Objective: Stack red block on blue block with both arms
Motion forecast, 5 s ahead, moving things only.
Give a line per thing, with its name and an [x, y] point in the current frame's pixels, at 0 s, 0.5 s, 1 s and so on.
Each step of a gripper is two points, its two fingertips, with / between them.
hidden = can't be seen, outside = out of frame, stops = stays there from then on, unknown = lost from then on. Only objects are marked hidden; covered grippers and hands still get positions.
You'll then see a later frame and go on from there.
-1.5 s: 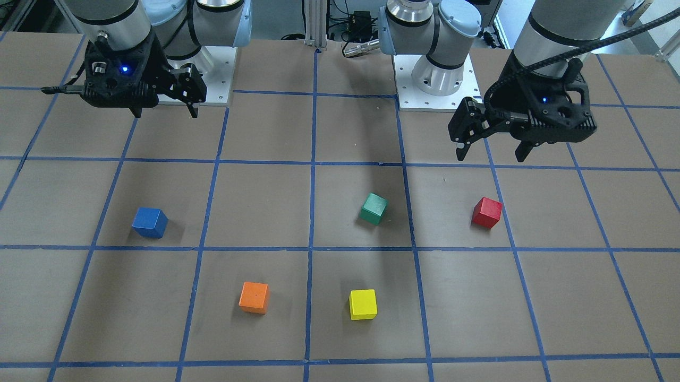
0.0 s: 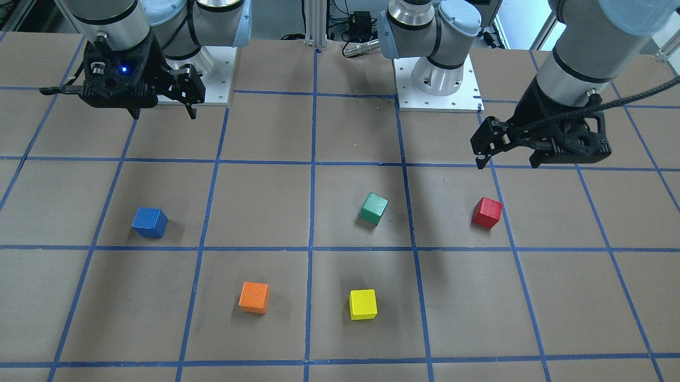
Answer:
red block: [487, 212] [487, 212] [487, 212] [487, 212] [487, 212] [488, 214] [474, 219] [447, 226] [419, 232] [380, 237] [342, 243]
robot's left gripper: [529, 164]/[481, 165] [539, 181]/[497, 180] [523, 201]/[486, 198] [505, 203]/[472, 196] [503, 210]/[470, 201] [496, 214]/[476, 208] [503, 216]/[482, 211] [491, 221]/[468, 217] [423, 226]/[398, 224] [355, 236]/[332, 235] [325, 246]/[302, 245]

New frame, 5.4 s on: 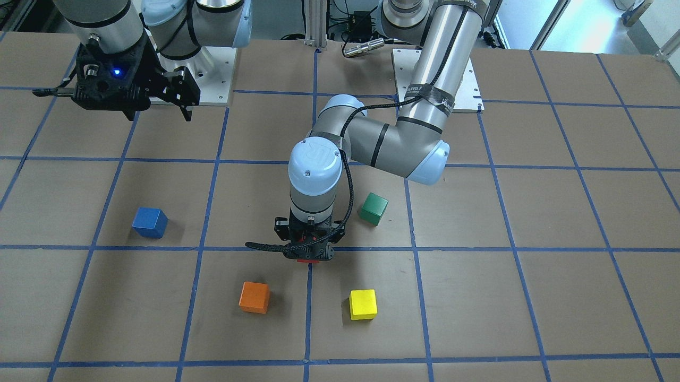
red block: [308, 247] [308, 247] [308, 247] [308, 247] [308, 247] [308, 247] [308, 247] [308, 247] [304, 247] [301, 246] [284, 242]
robot's left gripper: [322, 245]/[299, 244] [338, 239]/[299, 238] [423, 218]/[376, 217] [495, 152]/[443, 149] [504, 139]/[451, 137] [508, 138]/[456, 137] [517, 138]/[464, 138] stops
robot's right gripper: [188, 119]/[136, 118] [187, 119]/[135, 118] [191, 122]/[141, 121] [221, 172]/[172, 174] [281, 217]/[235, 219] [315, 237]/[272, 240] [324, 240]/[284, 243] [325, 241]/[286, 244] [327, 242]/[289, 246] [321, 246]/[299, 248] [299, 241]/[273, 242]

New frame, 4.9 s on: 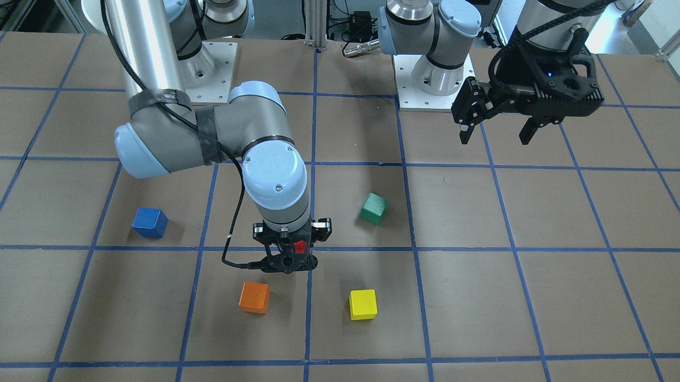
red block: [297, 245] [231, 231] [177, 221] [124, 210] [131, 212] [137, 213] [140, 212] stops
robot's left gripper: [520, 141]/[465, 140] [517, 140]/[463, 140] [514, 140]/[460, 140] [510, 140]/[457, 139] stops
robot's right gripper: [309, 243]/[284, 244] [235, 226]/[207, 225] [165, 207]/[137, 207] [139, 209]/[112, 209] [147, 214]/[122, 213] [151, 213]/[126, 213] [151, 212]/[126, 212] [157, 209]/[125, 209] [151, 202]/[107, 201] [136, 165]/[85, 164] [163, 138]/[109, 135]

